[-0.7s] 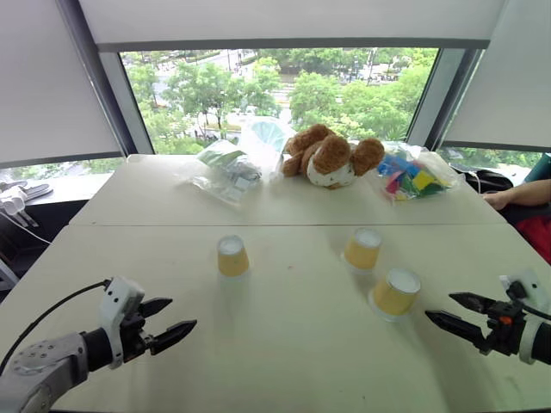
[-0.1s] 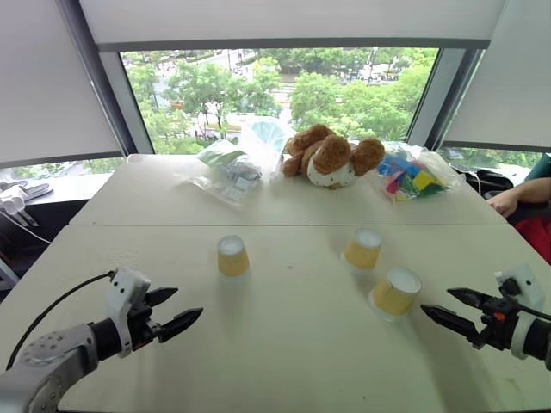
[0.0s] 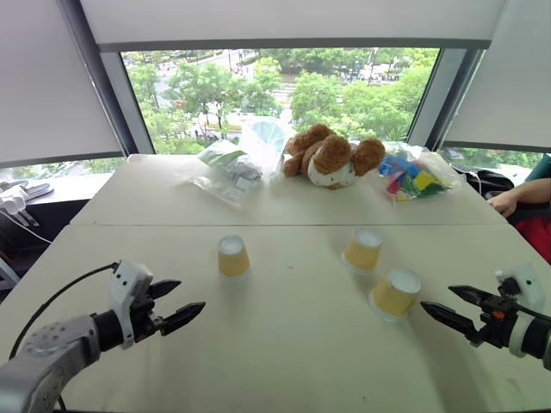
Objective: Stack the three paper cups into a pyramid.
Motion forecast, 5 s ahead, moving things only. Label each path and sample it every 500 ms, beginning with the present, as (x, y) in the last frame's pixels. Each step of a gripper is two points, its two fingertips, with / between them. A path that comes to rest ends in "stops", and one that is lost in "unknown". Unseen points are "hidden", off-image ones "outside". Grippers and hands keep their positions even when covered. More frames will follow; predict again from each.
yellow paper cup: (394, 294) (394, 294) (394, 294) (394, 295) (388, 291) (366, 288) (326, 292) (302, 295) stops
yellow paper cup: (361, 250) (361, 250) (361, 250) (361, 250) (361, 250) (361, 250) (361, 250) (360, 250) (357, 250) (356, 249) (353, 266)
left gripper: (206, 303)/(182, 281) (218, 303)/(197, 278) (229, 304)/(212, 274) (236, 306)/(220, 274) (236, 308)/(220, 276) (233, 313)/(217, 279) (232, 322)/(217, 286) (233, 320)/(218, 283) (238, 317)/(223, 280) stops
right gripper: (420, 302)/(448, 287) (415, 305)/(443, 290) (411, 308)/(438, 293) (395, 300)/(421, 283) (377, 281)/(402, 266) (360, 273)/(383, 255) (330, 268)/(348, 242) (330, 244)/(350, 216) (338, 242)/(360, 223) (344, 241)/(366, 226) (343, 261)/(359, 241)

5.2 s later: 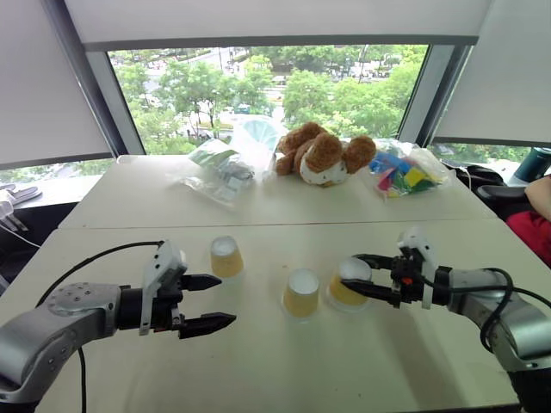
yellow paper cup: (349, 284) (338, 298) (339, 294) stops
yellow paper cup: (231, 258) (231, 258) (231, 258) (231, 258) (231, 258) (232, 257) (263, 211) (303, 228) (319, 248) (327, 265) (326, 265)
left gripper: (237, 318)/(222, 281) (237, 318)/(222, 281) (237, 315)/(221, 280) (212, 267)/(194, 243) (233, 257)/(215, 232) (243, 249)/(231, 230) (275, 203)/(268, 182) (316, 221)/(313, 199) (333, 243)/(334, 220) (346, 269)/(350, 231) (332, 243)/(333, 207)
right gripper: (340, 281)/(352, 256) (329, 296)/(337, 269) (325, 300)/(334, 264) (346, 274)/(360, 238) (335, 284)/(346, 245) (339, 282)/(353, 246) (375, 278)/(396, 249) (391, 280)/(416, 253) (387, 284)/(413, 256) stops

